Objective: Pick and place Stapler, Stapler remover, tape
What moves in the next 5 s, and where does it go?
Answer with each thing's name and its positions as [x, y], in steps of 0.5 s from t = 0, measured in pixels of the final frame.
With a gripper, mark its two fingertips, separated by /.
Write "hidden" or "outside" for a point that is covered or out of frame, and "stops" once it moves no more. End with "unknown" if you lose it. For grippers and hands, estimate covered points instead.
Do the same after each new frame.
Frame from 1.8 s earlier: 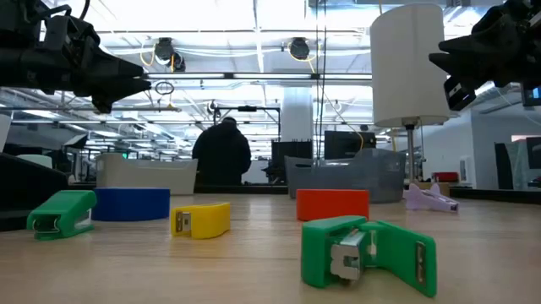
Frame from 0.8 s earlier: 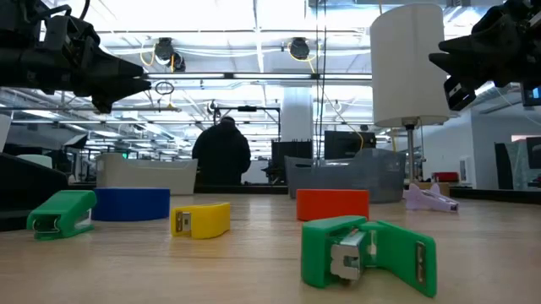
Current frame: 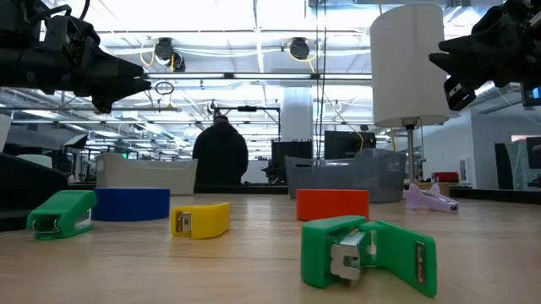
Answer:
robot's left gripper: [152, 82]/[146, 70] [152, 82]/[146, 69] [150, 55]/[140, 33] [157, 37]/[150, 6] outside outside outside outside [34, 97]/[55, 82] [42, 105]/[59, 93] [6, 132]/[20, 129]

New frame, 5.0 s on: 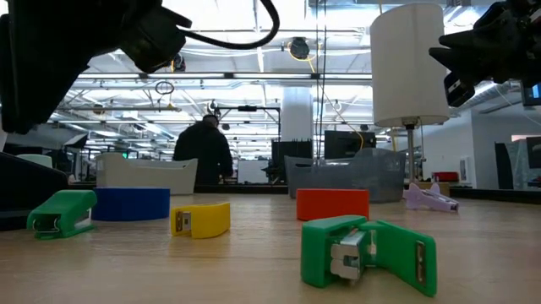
large black stapler: [24, 193] [22, 192] [25, 193] [25, 193] [26, 193] [29, 192] [45, 119] [118, 51] [201, 26] [200, 29] [200, 32]
robot's left gripper: [6, 132]/[20, 129] outside outside outside outside outside outside outside [207, 19]/outside [208, 23]/outside [210, 26]/[225, 3]
robot's right gripper: [439, 45]/[431, 54] [439, 45]/[431, 54] [439, 45]/[431, 54] [439, 45]/[431, 54] [439, 45]/[431, 54] [439, 45]/[431, 54] [440, 28]/[432, 40] [435, 17]/[428, 29] outside outside/[330, 8] [311, 8]/[290, 33]

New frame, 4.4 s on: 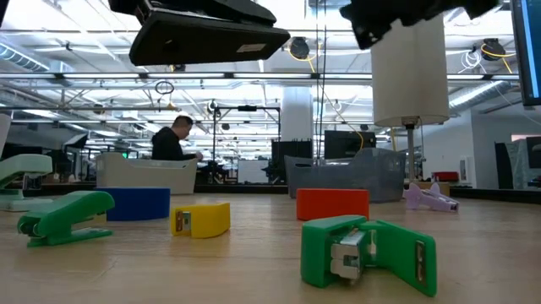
large black stapler: [200, 29] [200, 32] [201, 35] [200, 36] [205, 36] [208, 36] [208, 36] [207, 36] [200, 32] [197, 32] [187, 35]
robot's left gripper: [209, 23]/[225, 1] [211, 26]/[225, 3] [212, 30]/[226, 8] [215, 30]/[229, 8] [218, 31]/[232, 9] [221, 32]/[235, 11] [224, 34]/[237, 13] [223, 37]/[236, 17] [224, 36]/[237, 17] [225, 36]/[239, 16] [216, 38]/[230, 19]
robot's right gripper: [350, 2]/[341, 13] outside/[293, 19] [294, 10]/[273, 38] [276, 3]/[255, 38] [271, 2]/[250, 39] outside/[253, 21] [258, 4]/[237, 45] [255, 7]/[238, 47] [256, 0]/[237, 42] [257, 0]/[236, 42] [249, 2]/[227, 51]

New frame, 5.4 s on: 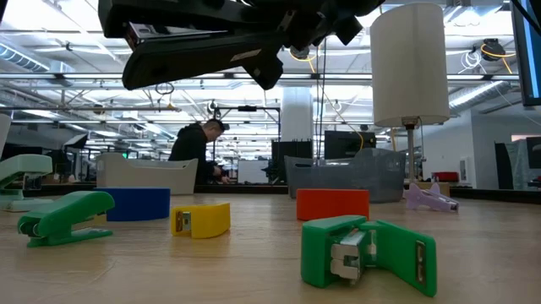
large black stapler: [191, 38] [195, 37] [195, 35] [193, 35] [193, 46] [210, 80] [252, 100] [300, 94] [342, 95] [351, 139] [350, 146]
robot's left gripper: [217, 39]/[231, 21] [220, 39]/[233, 20] [221, 38]/[234, 19] [221, 38]/[234, 20] [210, 46]/[237, 7] [198, 52]/[225, 3] [173, 37]/[202, 18] [149, 21]/[181, 2] [149, 46]/[184, 31] [155, 57]/[191, 42] [177, 60]/[212, 43]
robot's right gripper: outside/[233, 49] outside/[235, 51] outside/[229, 42] [249, 2]/[235, 28] [245, 11]/[233, 35] [252, 55]/[243, 73] [274, 79]/[270, 87] [313, 70]/[314, 74] [351, 85]/[356, 88] [359, 126]/[367, 129] [358, 135]/[365, 137]

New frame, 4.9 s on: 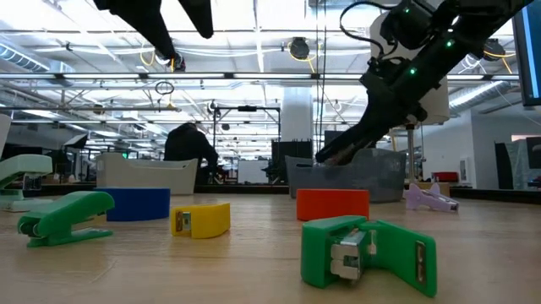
large black stapler: [351, 143] [349, 157] [349, 174] stops
robot's left gripper: [175, 60]/[210, 43] [178, 60]/[213, 42] [178, 60]/[213, 42] [171, 59]/[205, 40] [161, 59]/[188, 36] [83, 92]/[72, 98] [27, 123]/outside [61, 133]/[12, 138] [35, 141]/outside [45, 154]/outside [42, 160]/outside
robot's right gripper: [358, 131]/[365, 133] [352, 146]/[360, 148] [352, 150]/[363, 152] [349, 113]/[355, 118] [370, 74]/[370, 75] [380, 73]/[380, 74] stops

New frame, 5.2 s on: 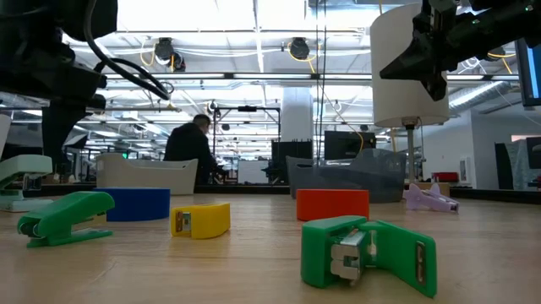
robot's left gripper: [43, 160]/outside [41, 161]/outside [15, 169]/outside [13, 167]/[10, 167] [16, 165]/[11, 166] [40, 165]/[10, 166] [93, 136]/[73, 127] [65, 166]/[32, 157] [52, 176]/[12, 170] [27, 190]/outside [24, 189]/[4, 189]

